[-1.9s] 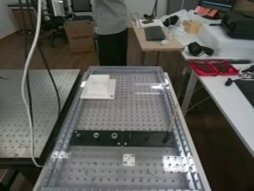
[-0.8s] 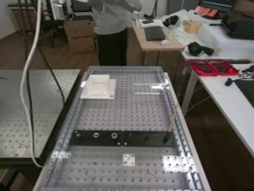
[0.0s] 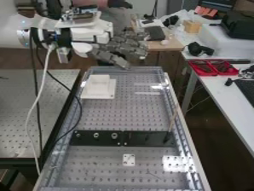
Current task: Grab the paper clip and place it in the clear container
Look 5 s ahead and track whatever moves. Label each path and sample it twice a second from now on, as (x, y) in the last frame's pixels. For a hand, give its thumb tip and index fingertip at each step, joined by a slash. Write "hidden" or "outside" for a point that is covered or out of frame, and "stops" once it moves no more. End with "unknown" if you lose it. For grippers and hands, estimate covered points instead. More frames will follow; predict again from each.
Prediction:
five-fingered robot hand: (116, 60)/(148, 36) (118, 91)/(148, 75) (120, 120)/(152, 105) (122, 133)/(157, 118) (124, 142)/(162, 127) (126, 150)/(167, 135) (128, 152)/(166, 136) (129, 154)/(165, 138) (128, 155)/(165, 139) (128, 156)/(164, 141) (128, 157)/(164, 142)
human hand (black glove) on the left: (126, 8)/(133, 6) (128, 21)/(134, 21) (129, 29)/(135, 30) (130, 34)/(136, 34) (131, 37)/(137, 38) (132, 40)/(138, 41) (132, 41)/(139, 41) (133, 41)/(139, 42) (133, 42)/(139, 43) (133, 43)/(140, 44) (133, 44)/(140, 46)

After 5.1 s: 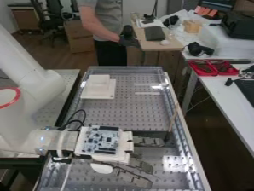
five-fingered robot hand: (128, 158)/(164, 143) (128, 158)/(163, 143) (128, 158)/(163, 143) (128, 158)/(163, 142) (128, 152)/(164, 134) (127, 112)/(156, 88) (128, 56)/(143, 30) (142, 53)/(155, 32) (152, 69)/(165, 52) (153, 78)/(165, 65) (150, 79)/(167, 65)
human hand (black glove) on the left: (133, 44)/(140, 46) (133, 44)/(140, 46) (133, 44)/(140, 46) (133, 44)/(140, 46) (133, 38)/(139, 40) (132, 18)/(138, 18) (132, 10)/(138, 10) (137, 16)/(143, 15) (139, 21)/(144, 21) (138, 21)/(143, 22) (138, 19)/(143, 19)

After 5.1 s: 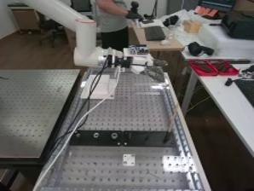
five-fingered robot hand: (148, 79)/(167, 64) (144, 57)/(167, 38) (133, 40)/(160, 16) (117, 29)/(154, 4) (114, 27)/(153, 3) (115, 29)/(155, 3) (115, 30)/(156, 3) (116, 31)/(157, 3) (117, 31)/(157, 3) (117, 32)/(158, 4) (117, 29)/(156, 1)
human hand (bare) on the right: outside (143, 27)/(152, 26) outside (146, 36)/(154, 33) (146, 35)/(155, 33) (146, 35)/(155, 33) (146, 36)/(155, 34) (146, 35)/(155, 33) (146, 34)/(154, 31) outside outside

